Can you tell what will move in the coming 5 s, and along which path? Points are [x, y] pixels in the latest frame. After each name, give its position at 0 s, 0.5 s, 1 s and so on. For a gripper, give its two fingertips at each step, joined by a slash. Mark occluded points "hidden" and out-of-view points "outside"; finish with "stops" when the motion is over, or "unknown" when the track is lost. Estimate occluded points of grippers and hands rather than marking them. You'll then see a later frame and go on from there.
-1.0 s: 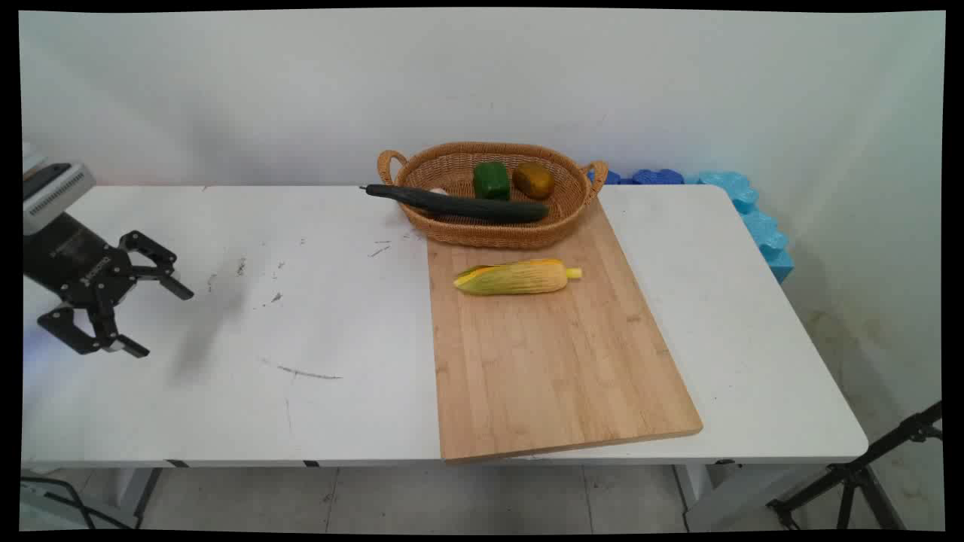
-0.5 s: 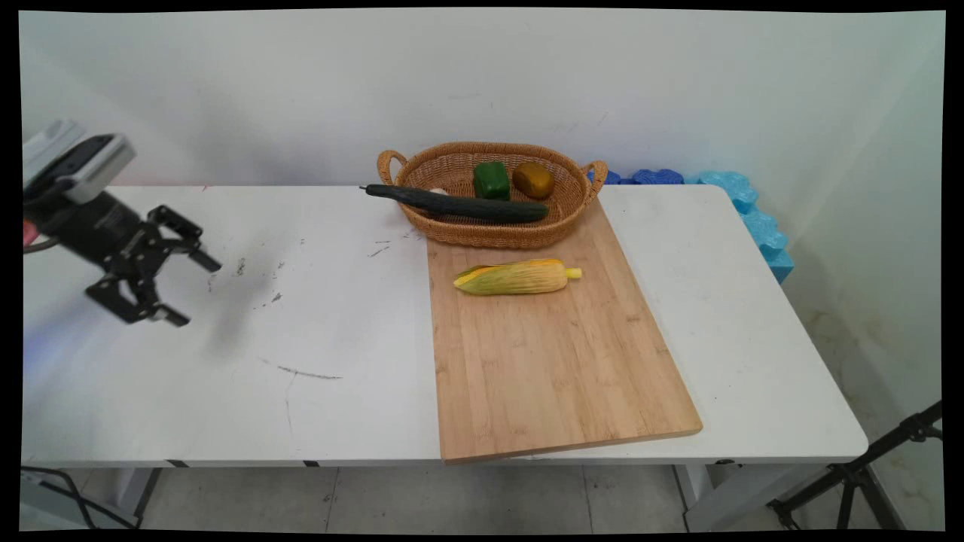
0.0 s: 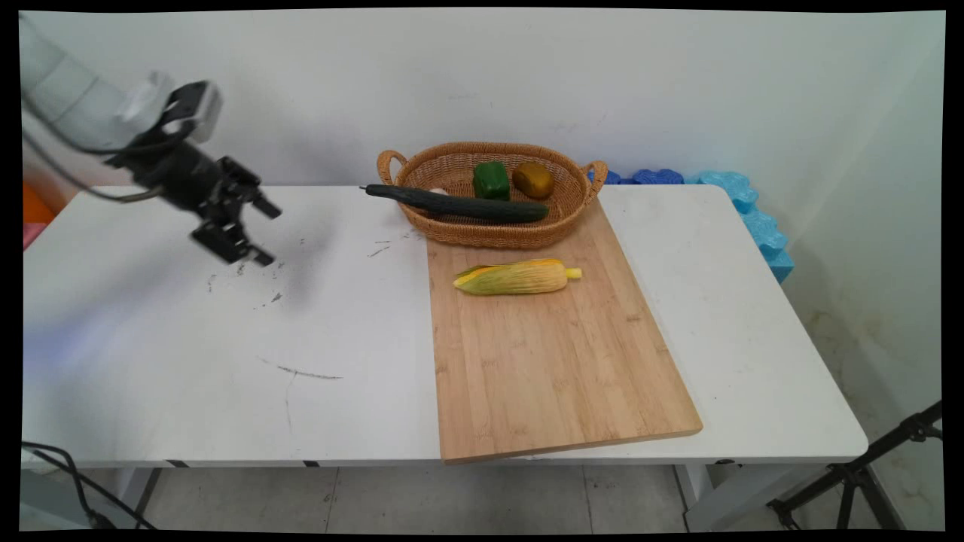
long dark green cucumber: [459, 206] [459, 206] [459, 206] [459, 206] [459, 206] [460, 207] [461, 208] [462, 195] [460, 184] [466, 198] [485, 241]
black two-finger gripper: [279, 214]/[271, 262] [338, 204]/[334, 239] [398, 193]/[396, 217] [455, 184]/[456, 197] [474, 195]/[477, 210] [483, 201]/[487, 217] [481, 202]/[483, 213] [485, 191]/[486, 201] [484, 179]/[485, 190] [492, 193]/[494, 204] [512, 234]/[513, 248]

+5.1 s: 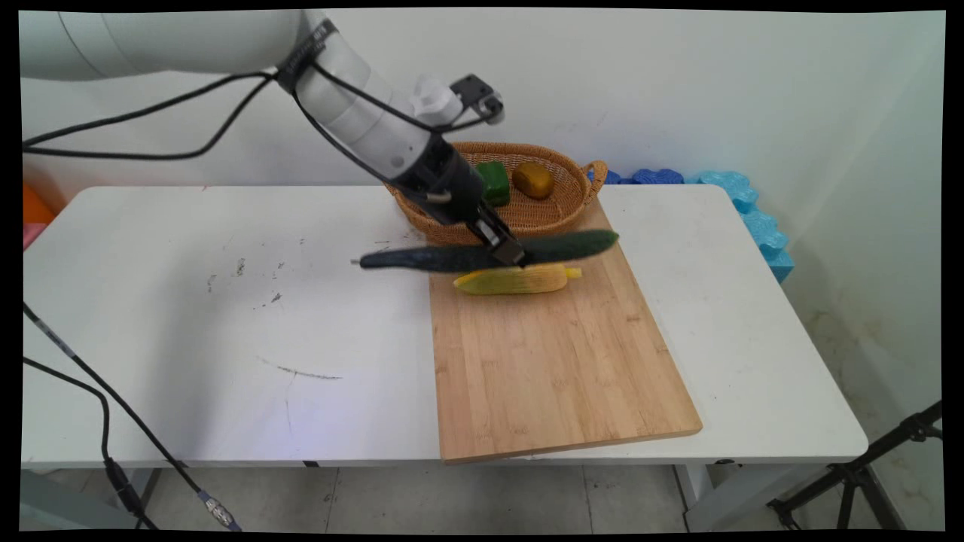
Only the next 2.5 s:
long dark green cucumber: [491, 256] [513, 312] [535, 363] [541, 379] [541, 385] [539, 387]
black two-finger gripper: [518, 248]/[520, 263] [542, 305]/[545, 320] [562, 357]/[563, 373] [570, 373]/[571, 390] [570, 377]/[572, 398] [568, 375]/[572, 400]

